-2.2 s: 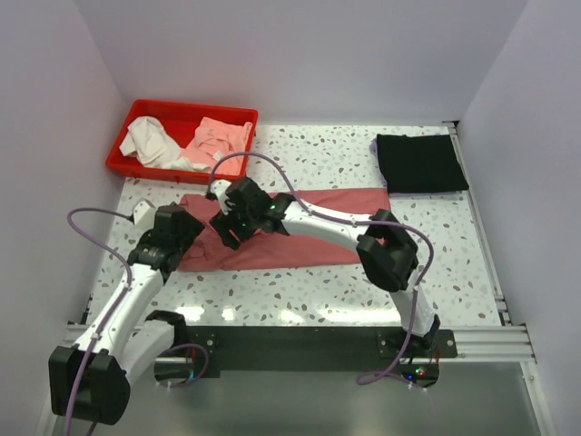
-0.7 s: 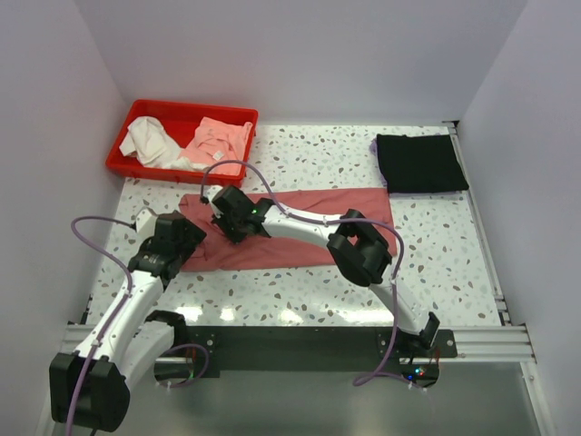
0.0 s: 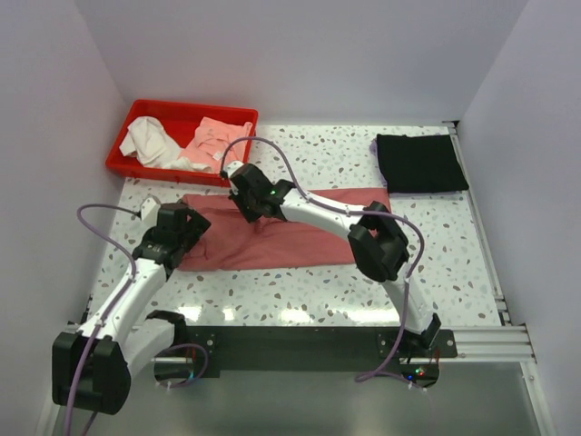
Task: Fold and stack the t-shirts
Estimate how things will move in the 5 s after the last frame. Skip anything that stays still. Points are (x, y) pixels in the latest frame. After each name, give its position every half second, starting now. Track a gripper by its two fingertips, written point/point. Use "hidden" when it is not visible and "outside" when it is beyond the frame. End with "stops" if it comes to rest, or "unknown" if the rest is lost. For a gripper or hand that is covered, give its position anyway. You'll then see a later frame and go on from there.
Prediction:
robot's left gripper: (183, 245)/(204, 221) (192, 230)/(215, 211) (200, 224)/(219, 212) (208, 225)/(218, 219) (212, 214)/(212, 214) (207, 206)/(207, 206) (200, 190)/(200, 190) (195, 193)/(195, 193) (181, 199)/(209, 186) (218, 222)/(243, 210) (222, 222)/(247, 211)
robot's right gripper: (247, 212)/(247, 212) (257, 210)/(257, 210) (255, 211)/(255, 211) (255, 215)/(255, 215) (256, 216)/(256, 216) (257, 221)/(257, 221) (254, 218)/(254, 218) (253, 208)/(254, 208) (253, 209)/(276, 196) (294, 209)/(320, 198) (320, 217)/(347, 212)

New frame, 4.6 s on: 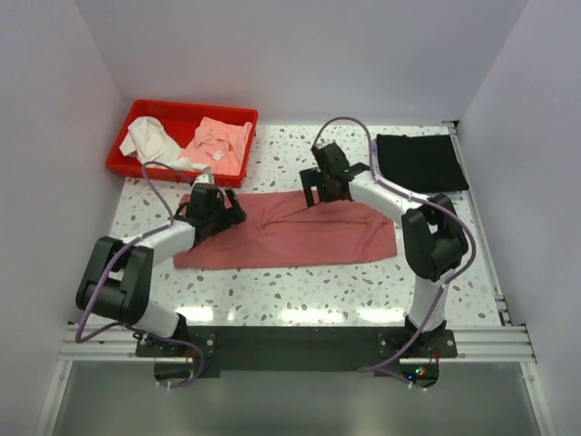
dusty red t-shirt: (287, 230) (288, 231) (308, 258) (327, 255) (334, 247) (337, 241) (338, 241) (337, 238) (330, 222) (322, 213) (320, 212)
robot's left gripper: (219, 225)/(244, 214) (224, 222)/(249, 210) (254, 219)/(279, 211) (308, 201)/(333, 198) (328, 179)/(351, 174) (334, 165)/(356, 161) (276, 162)/(302, 166) (249, 233)/(275, 231) (242, 228)/(270, 225) (234, 230)/(263, 226) (260, 270)/(285, 271)
robot's right gripper: (310, 202)/(338, 194) (322, 224)/(349, 221) (323, 281)/(350, 275) (322, 297)/(349, 290) (314, 294)/(340, 287) (317, 256)/(347, 249) (322, 236)/(351, 233) (318, 238)/(346, 235) (301, 216)/(328, 215) (288, 197)/(315, 199) (291, 185)/(320, 188)

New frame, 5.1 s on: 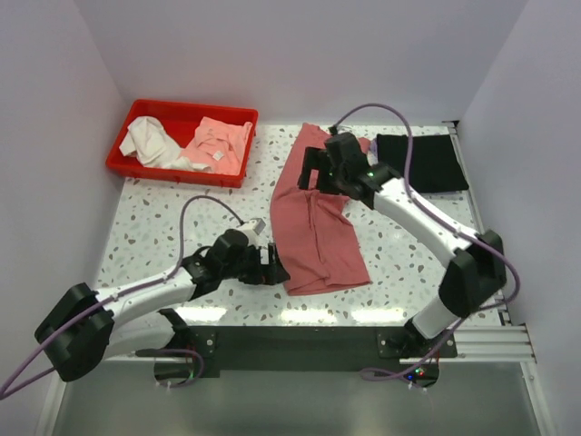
dusty red t-shirt: (320, 212) (320, 212) (320, 212) (319, 214) (318, 217) (318, 223) (319, 228) (319, 223) (319, 214) (319, 204) (320, 200)
robot's left gripper: (266, 275)/(289, 276) (283, 288)/(297, 291) (286, 287)/(289, 287) (279, 293)/(280, 293) (276, 295)/(276, 295) (275, 296)/(276, 296) (269, 306)/(269, 306) (268, 309)/(269, 309) (281, 272)/(281, 272) (287, 230)/(287, 230) (285, 208)/(285, 208)
robot's right gripper: (300, 183)/(330, 187) (351, 223)/(381, 232) (358, 245)/(388, 253) (350, 276)/(379, 281) (351, 293)/(369, 298) (354, 302)/(354, 302) (356, 321)/(356, 321) (357, 324)/(358, 324) (354, 277)/(354, 277) (353, 230)/(353, 230) (355, 210)/(356, 210)

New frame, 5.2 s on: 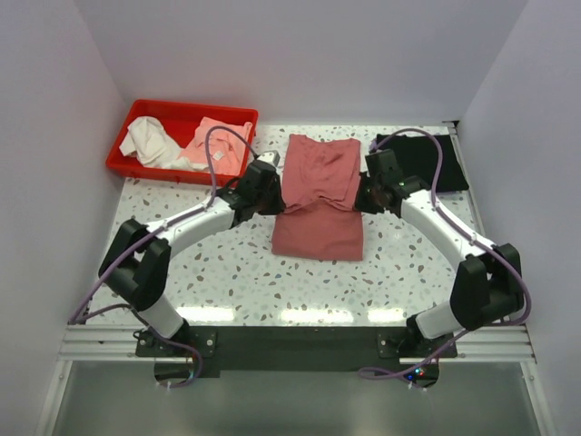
robot's left gripper: (283, 206)/(284, 206) (284, 199)/(285, 199) (276, 198)/(289, 197) (264, 197)/(291, 195) (254, 240)/(280, 238) (265, 243)/(280, 242) (271, 244)/(279, 244) (276, 247)/(276, 247) (275, 248)/(276, 248) (274, 249)/(274, 249) (273, 255)/(274, 255)
robot's right gripper: (355, 207)/(355, 207) (357, 205)/(357, 205) (351, 204)/(360, 207) (339, 200)/(365, 209) (348, 246)/(375, 254) (346, 249)/(372, 257) (346, 248)/(372, 257) (346, 247)/(371, 256) (349, 249)/(364, 255) (348, 254)/(359, 258) (353, 268)/(354, 269)

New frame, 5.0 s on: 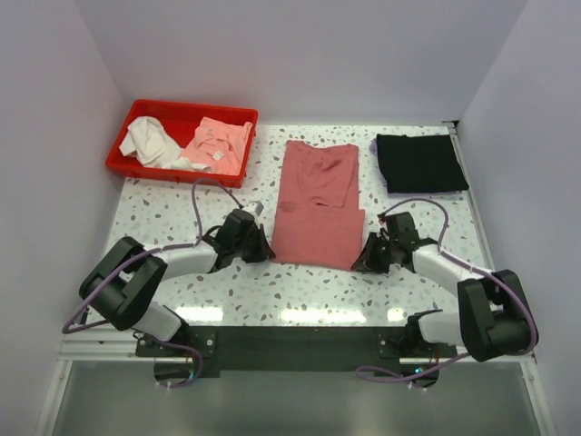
dusty red t-shirt: (319, 206) (314, 219) (309, 211) (303, 206) (300, 206) (300, 204) (301, 203) (301, 203) (302, 203) (304, 205) (302, 216)
robot's left gripper: (273, 255)/(274, 255) (267, 266)/(267, 266) (257, 233)/(258, 233) (246, 198)/(247, 198) (253, 184)/(253, 184) (264, 166)/(264, 166) (271, 164)/(271, 164) (261, 162)/(287, 158) (270, 182)/(295, 179) (272, 216)/(296, 214) (272, 238)/(297, 237)
robot's right gripper: (353, 268)/(354, 269) (360, 270)/(361, 270) (349, 240)/(350, 240) (340, 224)/(340, 224) (341, 214)/(342, 214) (343, 203)/(344, 204) (342, 196)/(344, 198) (338, 175)/(354, 190) (316, 184)/(335, 194) (313, 201)/(334, 211) (326, 194)/(351, 201)

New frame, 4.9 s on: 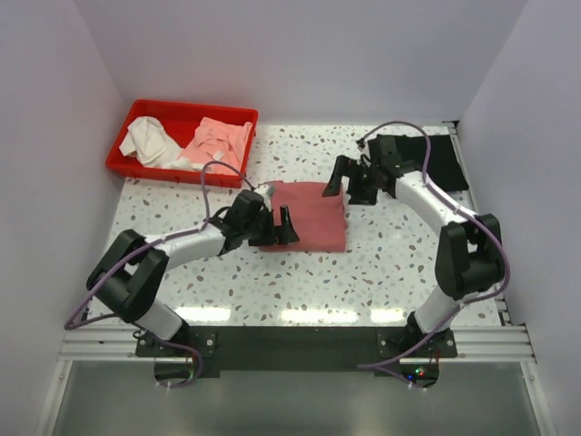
dusty red t-shirt: (302, 216) (302, 216) (302, 216) (302, 216) (302, 216) (303, 215) (323, 200) (355, 174) (375, 158) (383, 150) (387, 145)
robot's left gripper: (273, 239)/(298, 238) (256, 210)/(282, 206) (253, 199)/(279, 193) (250, 200)/(276, 194) (245, 200)/(272, 194) (248, 188)/(275, 183) (224, 213)/(252, 207) (217, 231)/(245, 224) (214, 238)/(243, 230) stops
robot's right gripper: (324, 195)/(348, 202) (334, 207)/(360, 211) (329, 217)/(354, 221) (326, 214)/(348, 217) (328, 213)/(342, 214) (335, 211)/(335, 211) (352, 182)/(353, 182) (378, 150)/(379, 150) (392, 133)/(393, 133) (395, 123)/(396, 123) (400, 116)/(400, 116)

